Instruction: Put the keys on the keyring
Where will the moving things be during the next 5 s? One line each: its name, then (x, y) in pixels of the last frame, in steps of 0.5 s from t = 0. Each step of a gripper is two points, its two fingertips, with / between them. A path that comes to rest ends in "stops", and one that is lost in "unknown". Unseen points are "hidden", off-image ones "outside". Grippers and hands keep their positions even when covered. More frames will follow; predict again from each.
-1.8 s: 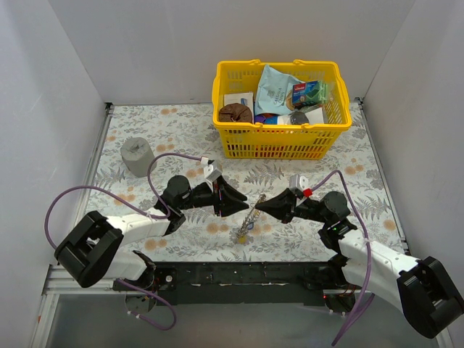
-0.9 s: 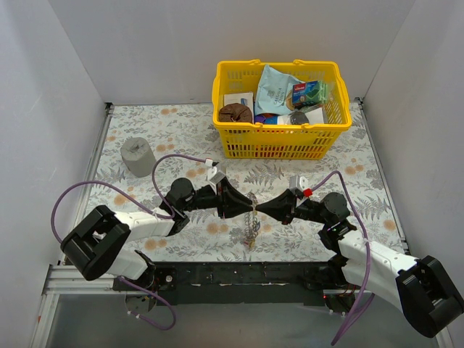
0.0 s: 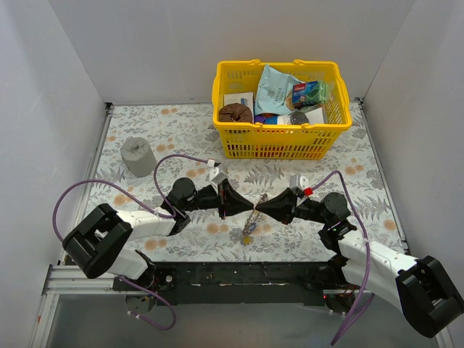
large metal keyring with tagged keys: (253, 217) (248, 215) (241, 212) (238, 208) (237, 207) (238, 207) (239, 208) (238, 208) (236, 208) stops
robot's left gripper: (254, 206)/(254, 206) (249, 202)/(249, 203) (239, 195)/(240, 197) (235, 192)/(236, 193) (233, 192)/(234, 193) (235, 193)/(236, 194) (237, 195)/(238, 196) (238, 197)/(239, 198) stops
robot's right gripper: (256, 207)/(256, 206) (257, 212)/(263, 191) (259, 209)/(269, 189) (259, 210)/(271, 194) (262, 208)/(275, 195) (276, 195)/(294, 192) (303, 192)/(321, 194) (312, 195)/(322, 198) (309, 194)/(318, 196) (308, 193)/(313, 194) (307, 196)/(311, 198)

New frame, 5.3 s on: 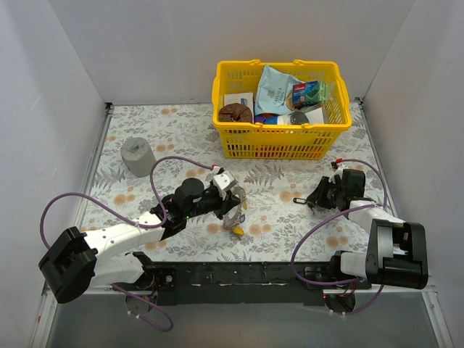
key with black tag: (303, 203) (304, 206) (304, 209) (304, 208) (304, 208) (304, 207) (286, 201) (286, 201) (286, 202) (283, 203) (281, 204)
robot's right gripper: (308, 198)/(310, 199) (305, 199)/(308, 200) (302, 201)/(308, 203) (302, 202)/(309, 203) (305, 204)/(311, 206) (305, 207)/(308, 208) (285, 200)/(288, 201) (282, 191)/(287, 191) (275, 202)/(286, 200) (281, 200)/(283, 200) (279, 200)/(279, 200)

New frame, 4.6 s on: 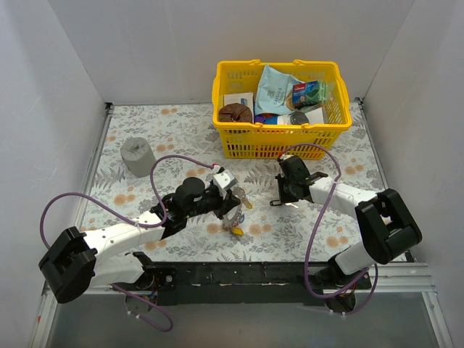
key with black tag: (282, 204) (281, 204) (281, 204) (279, 203) (276, 202) (273, 201) (269, 200) (261, 198) (259, 198) stops
robot's right gripper: (281, 200)/(281, 200) (278, 199)/(278, 199) (275, 199)/(286, 196) (277, 199)/(280, 198) (268, 198)/(268, 198) (262, 196)/(278, 191) (269, 198)/(273, 197) (263, 197)/(263, 197) (257, 196)/(262, 193) (260, 198)/(267, 195) (256, 198)/(261, 196)

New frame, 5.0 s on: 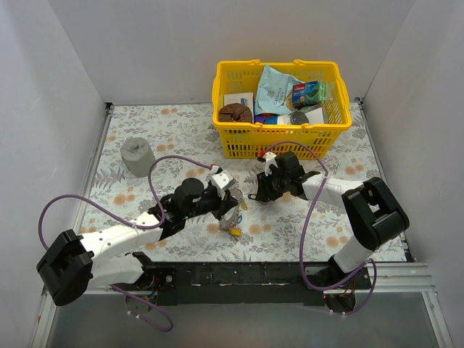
robot's right gripper: (256, 198)/(261, 196) (257, 187)/(262, 184) (258, 194)/(263, 192) (258, 195)/(260, 194) (257, 198)/(263, 195) (255, 201)/(263, 195) (258, 197)/(258, 197) (265, 192)/(265, 192) (271, 194)/(271, 194) (273, 200)/(273, 200) (263, 197)/(269, 196)

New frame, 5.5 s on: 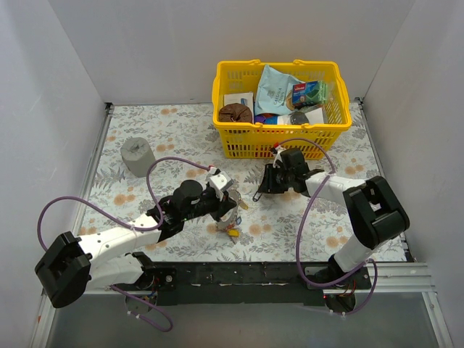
key with black tag: (259, 194) (258, 193) (257, 193) (257, 192) (257, 191) (257, 191) (257, 191) (257, 191) (257, 193) (256, 200) (253, 202)
robot's right gripper: (259, 190)/(263, 190) (259, 188)/(262, 188) (258, 189)/(262, 189) (257, 186)/(263, 186) (257, 186)/(261, 186) (256, 185)/(258, 185) (256, 185)/(257, 185) (256, 185)/(256, 185) (259, 178)/(259, 178) (255, 194)/(255, 194) (253, 196)/(253, 196)

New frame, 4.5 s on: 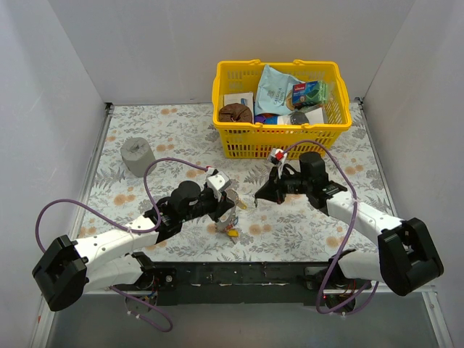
large metal keyring with tagged keys: (228, 211) (228, 211) (231, 212) (232, 212) (232, 212) (232, 212) (233, 212) (237, 213) (239, 215) (241, 217) (242, 219)
key with black tag: (256, 201) (253, 202) (251, 206) (246, 207) (243, 207) (242, 207) (242, 207) (243, 207) (244, 207) (244, 207) (245, 210)
robot's right gripper: (255, 194)/(255, 194) (253, 197)/(253, 197) (251, 201)/(251, 201) (244, 202)/(244, 202) (242, 201)/(242, 201) (242, 200)/(242, 200) (242, 200)/(242, 200) (242, 201)/(242, 201) (246, 205)/(249, 187) (250, 210)/(248, 196) (248, 208)/(246, 198)

